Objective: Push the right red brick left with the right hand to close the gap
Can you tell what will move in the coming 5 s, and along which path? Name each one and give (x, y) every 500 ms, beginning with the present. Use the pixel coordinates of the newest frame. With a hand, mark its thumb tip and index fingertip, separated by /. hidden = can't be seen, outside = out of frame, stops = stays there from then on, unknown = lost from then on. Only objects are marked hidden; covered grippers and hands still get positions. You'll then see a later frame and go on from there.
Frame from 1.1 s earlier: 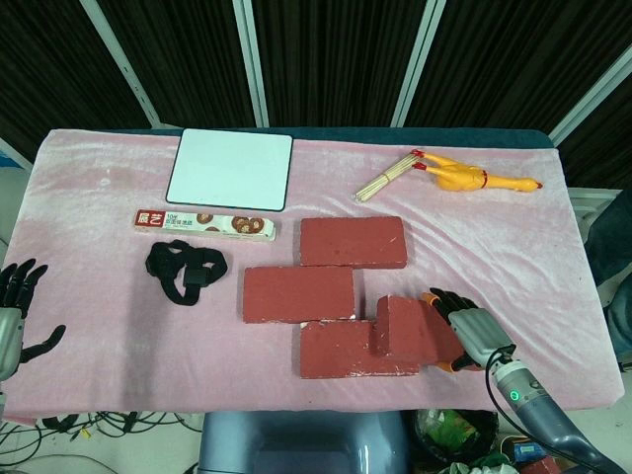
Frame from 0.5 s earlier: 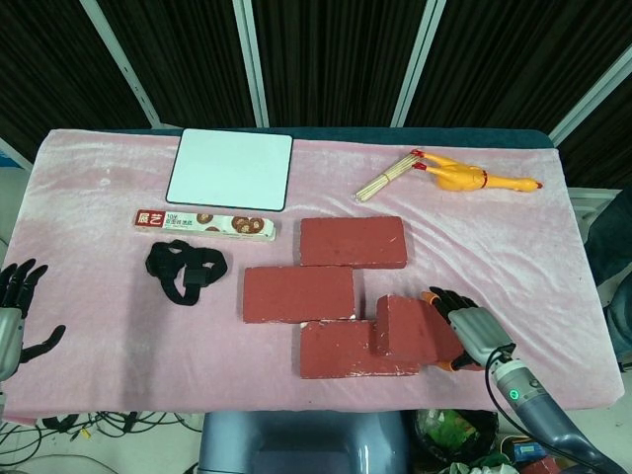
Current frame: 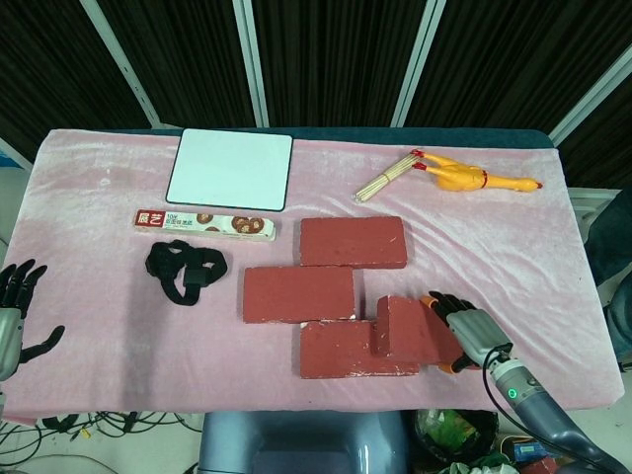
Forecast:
red brick: (428, 333) (428, 333) (428, 330) (436, 313) (459, 283) (458, 272) (460, 278) (453, 284) (441, 284) (433, 284) (427, 284)
right robot hand: (439, 366)/(422, 298) (440, 367)/(422, 297) (433, 360)/(422, 294) (440, 344)/(426, 278) (463, 314)/(438, 252) (462, 304)/(434, 244) (462, 309)/(436, 248) (453, 313)/(430, 253) (442, 313)/(420, 254) (436, 314)/(413, 255) (429, 314)/(404, 254)

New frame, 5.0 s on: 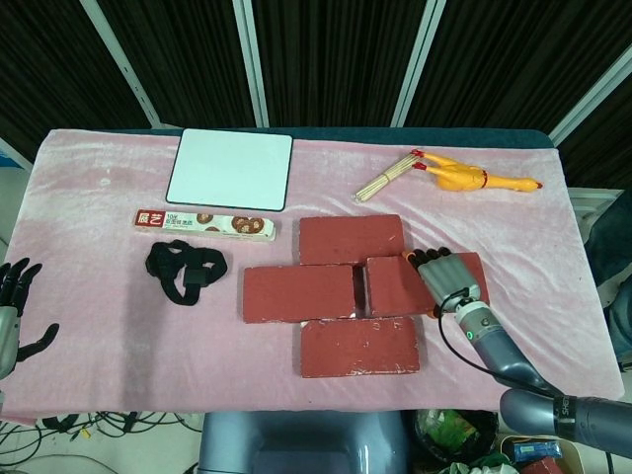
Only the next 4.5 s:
red brick: (427, 284) (418, 285) (414, 284) (410, 286) (407, 286) stops
right robot hand: (429, 314)/(404, 254) (421, 314)/(396, 254) (416, 313)/(392, 254) (411, 316)/(388, 256) (408, 315)/(385, 255) (406, 316)/(383, 256) (405, 317)/(383, 257) (404, 317)/(381, 255) (440, 291)/(420, 226) (513, 312)/(502, 248)

